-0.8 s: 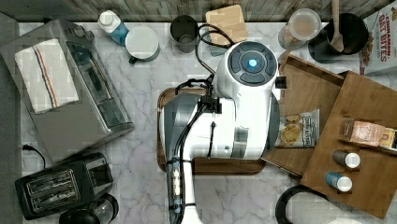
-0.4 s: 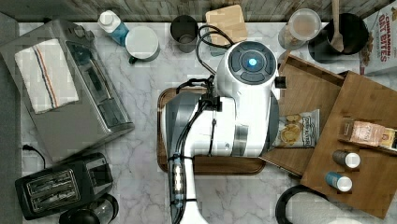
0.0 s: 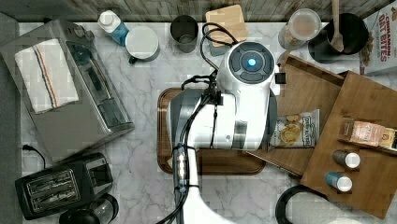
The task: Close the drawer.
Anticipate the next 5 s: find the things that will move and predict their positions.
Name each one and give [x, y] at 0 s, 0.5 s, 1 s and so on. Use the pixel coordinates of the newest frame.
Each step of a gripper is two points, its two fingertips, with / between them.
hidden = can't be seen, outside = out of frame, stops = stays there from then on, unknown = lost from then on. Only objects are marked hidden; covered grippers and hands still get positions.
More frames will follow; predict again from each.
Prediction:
wooden drawer: [301, 119] [301, 119] [301, 119] [301, 119] [302, 119] [303, 120] [307, 122] [314, 125] [332, 133] [348, 140] [359, 145]
bag of potato chips: [293, 130] [293, 130] [293, 130] [293, 130] [293, 130] [294, 130] [298, 132] [305, 135] [321, 143] hidden hidden
gripper: [231, 96]/[227, 92] [231, 95]/[227, 92] [235, 81]/[231, 78] [236, 82]/[232, 79] [237, 88]/[233, 86] [245, 90]/[241, 88] [249, 91]/[245, 89] [258, 95]/[254, 93] [279, 102]/[274, 100] [303, 113]/[298, 111] [307, 114]/[302, 113]

